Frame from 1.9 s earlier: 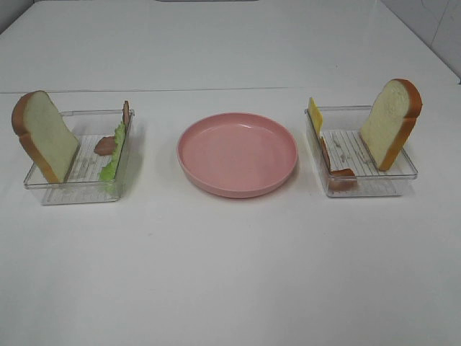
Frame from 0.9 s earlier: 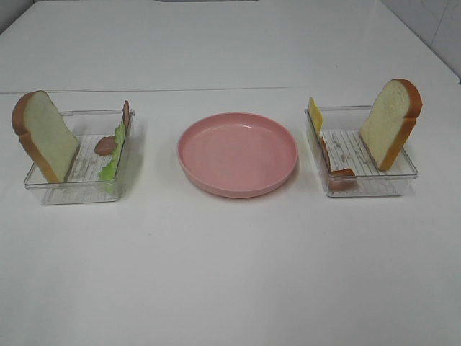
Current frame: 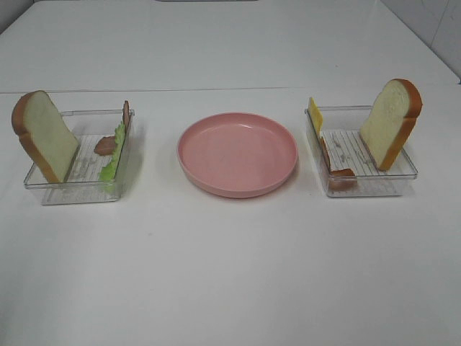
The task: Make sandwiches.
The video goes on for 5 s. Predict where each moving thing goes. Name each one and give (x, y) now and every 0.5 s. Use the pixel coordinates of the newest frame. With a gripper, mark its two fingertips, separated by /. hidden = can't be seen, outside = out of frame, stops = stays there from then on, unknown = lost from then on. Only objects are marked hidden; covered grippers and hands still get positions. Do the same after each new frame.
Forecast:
white bread slice: (45, 136) (45, 136) (45, 136) (45, 136) (45, 136) (45, 135) (45, 128) (53, 76) (93, 16) (181, 50) (248, 103)
black gripper: outside outside outside (0, 92)/(51, 86) (17, 116)/(84, 110) (13, 124)/(71, 120) (23, 114)/(57, 112) (29, 108)/(48, 107) outside outside (230, 93)/(246, 88)

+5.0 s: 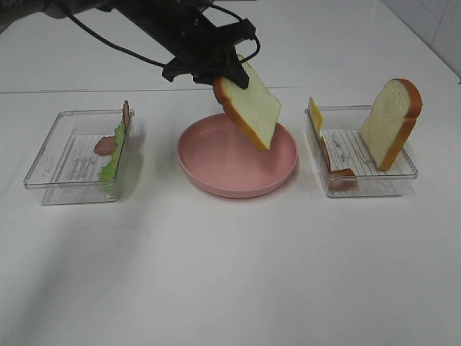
white bread slice: (248, 103) (250, 124) (249, 138) (243, 141) (238, 144) (236, 147) (233, 150) stops
black gripper: (230, 93)/(246, 88) (232, 113)/(248, 107) (228, 128)/(253, 118) (213, 133)/(262, 114) (192, 111)/(252, 94) (167, 71)/(231, 63) (142, 32)/(210, 31) (34, 59)/(112, 61) (28, 91)/(105, 87) (52, 131)/(125, 123) (72, 154)/(141, 144)

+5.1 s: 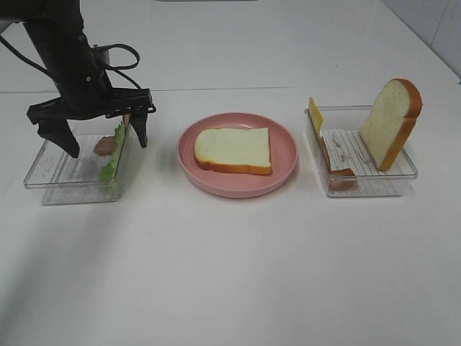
green lettuce leaf: (113, 157) (112, 157) (112, 157) (110, 154) (117, 92) (188, 75) (244, 74) (263, 127) (249, 131) (238, 146) (235, 146)
black gripper: (76, 157)/(144, 148) (103, 151)/(124, 148) (113, 149)/(118, 148) (107, 145)/(112, 144) (113, 81)/(117, 80) (186, 65)/(190, 63) (243, 67)/(247, 63) (259, 118)/(263, 115) (238, 124)/(241, 120) (213, 142)/(232, 129) (207, 123)/(245, 94)

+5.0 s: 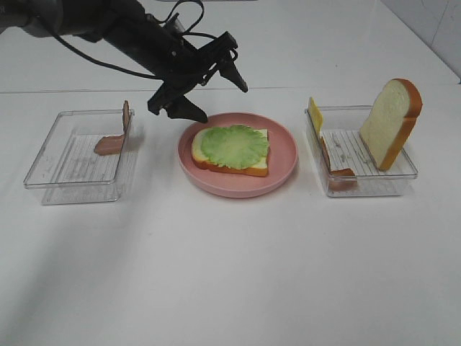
bacon strip: (116, 135) (116, 135) (116, 135) (116, 135) (116, 135) (116, 135) (116, 135) (117, 132) (136, 85) (229, 69) (269, 128)
black gripper: (207, 122)/(246, 92) (162, 103)/(210, 86) (113, 87)/(166, 79) (67, 74)/(124, 74) (77, 103)/(130, 102) (97, 115)/(140, 112) (109, 124)/(131, 122) (121, 116)/(125, 115) (130, 65)/(135, 65) (223, 46)/(227, 44) (266, 108)/(270, 106)

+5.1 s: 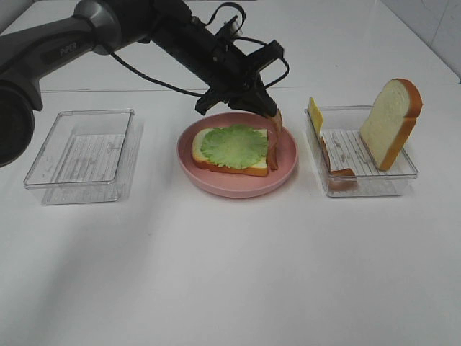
bacon strip: (274, 136) (266, 145) (253, 141) (235, 131) (226, 134) stops
black gripper: (272, 117)/(276, 114) (247, 133)/(251, 131) (229, 127)/(233, 125) (212, 113)/(225, 111) (200, 114)/(234, 109) outside outside outside outside outside outside

